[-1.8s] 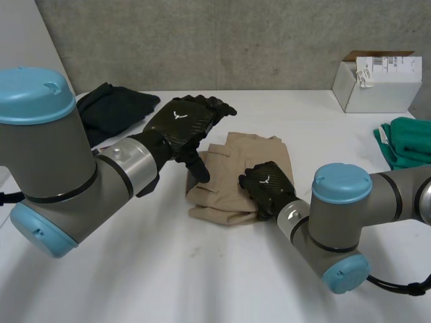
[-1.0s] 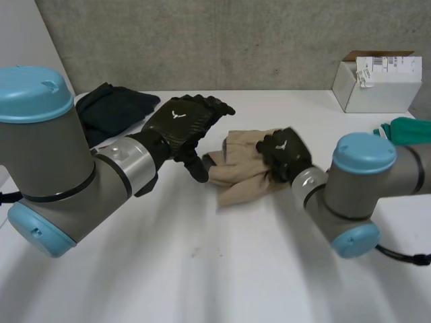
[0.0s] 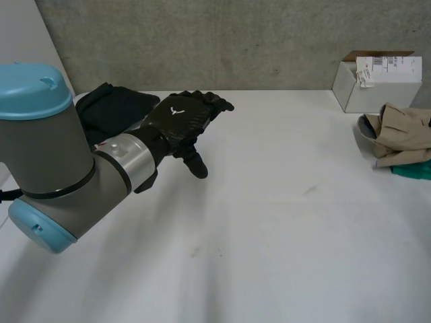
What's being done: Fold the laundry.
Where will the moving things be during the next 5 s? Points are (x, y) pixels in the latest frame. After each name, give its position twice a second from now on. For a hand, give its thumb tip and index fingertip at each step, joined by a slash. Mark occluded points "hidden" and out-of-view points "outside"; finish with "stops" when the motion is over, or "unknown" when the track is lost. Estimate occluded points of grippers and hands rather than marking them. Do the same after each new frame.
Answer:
dark navy shorts: (96, 127) (96, 127) (96, 127) (96, 127) (96, 127) (96, 127) (105, 126) (131, 138) (184, 193) stops
left robot hand: (203, 176)/(232, 108) (207, 175)/(237, 105) (146, 160)/(166, 108) (86, 144)/(94, 111) (73, 145)/(80, 112) (82, 147)/(91, 120) (99, 129)/(109, 108) (141, 124)/(156, 94) (200, 194)/(230, 140) (113, 215)/(131, 166) (114, 216)/(132, 171)
right robot hand: outside outside outside (323, 229)/(282, 170) (323, 229)/(282, 170) (323, 228)/(282, 169) (324, 225)/(284, 165) (327, 221)/(288, 159) (332, 215)/(294, 152) stops

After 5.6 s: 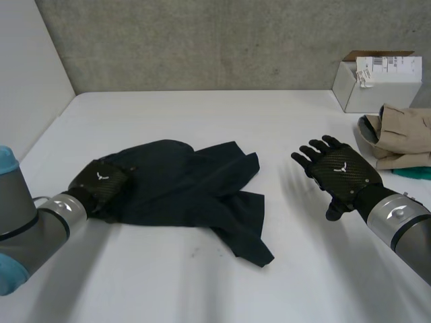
dark navy shorts: (183, 193) (180, 190) (128, 145) (200, 174) (219, 213) (221, 206) (220, 171) (212, 120) (217, 163) (228, 213) (235, 202)
left robot hand: (116, 217)/(133, 176) (105, 196)/(118, 167) (119, 71)/(132, 44) (229, 144)/(248, 106) (170, 160)/(187, 113) (131, 192)/(146, 160) (137, 136)/(146, 121) (138, 109)/(145, 87) (139, 194)/(147, 178) (157, 220)/(165, 201) (174, 179)/(181, 155)
right robot hand: (331, 218)/(293, 155) (331, 219)/(292, 156) (335, 216)/(298, 152) (348, 194)/(318, 129) (326, 175)/(302, 115) (272, 180)/(257, 142) (274, 142)/(267, 123) (284, 111)/(276, 89) (294, 190)/(282, 174) (304, 230)/(294, 213) (304, 184)/(293, 155)

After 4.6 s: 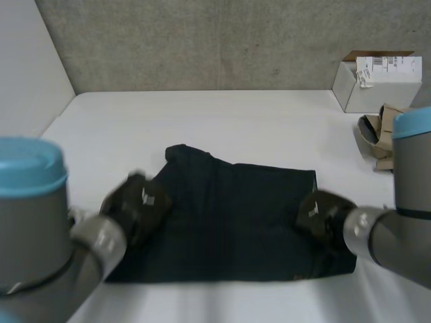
dark navy shorts: (230, 222) (236, 197) (238, 186) stops
left robot hand: (162, 221)/(169, 201) (177, 168)/(184, 144) (179, 160)/(185, 120) (179, 177)/(190, 120) (185, 191)/(205, 120) (185, 193)/(194, 116) (183, 171)/(184, 86) (178, 171)/(176, 87) (176, 170)/(174, 85) (175, 167)/(172, 79) (171, 161)/(168, 67)
right robot hand: (306, 234)/(297, 217) (304, 172)/(292, 139) (312, 197)/(298, 154) (316, 221)/(297, 166) (312, 206)/(288, 135) (294, 196)/(281, 116) (282, 174)/(281, 86) (280, 172)/(278, 83) (279, 169)/(274, 78) (282, 165)/(275, 71) (279, 159)/(274, 64)

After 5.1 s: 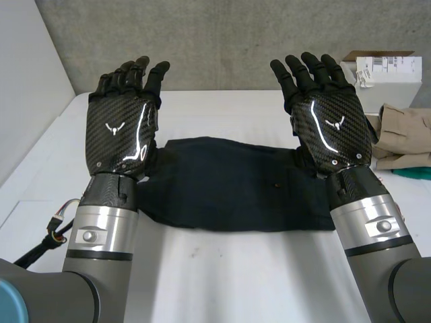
left robot hand: (170, 160)/(167, 64) (172, 177)/(172, 96) (175, 186)/(181, 109) (183, 182)/(191, 112) (182, 179)/(190, 119) (181, 176)/(189, 125) (182, 178)/(189, 116) (184, 181)/(189, 102) stops
right robot hand: (279, 158)/(273, 63) (271, 175)/(269, 87) (264, 185)/(260, 103) (264, 185)/(259, 104) (264, 187)/(258, 105) (263, 188)/(258, 106) (263, 188)/(258, 106) (263, 187)/(258, 105) (289, 212)/(276, 145) (310, 233)/(295, 187) (314, 223)/(303, 194)

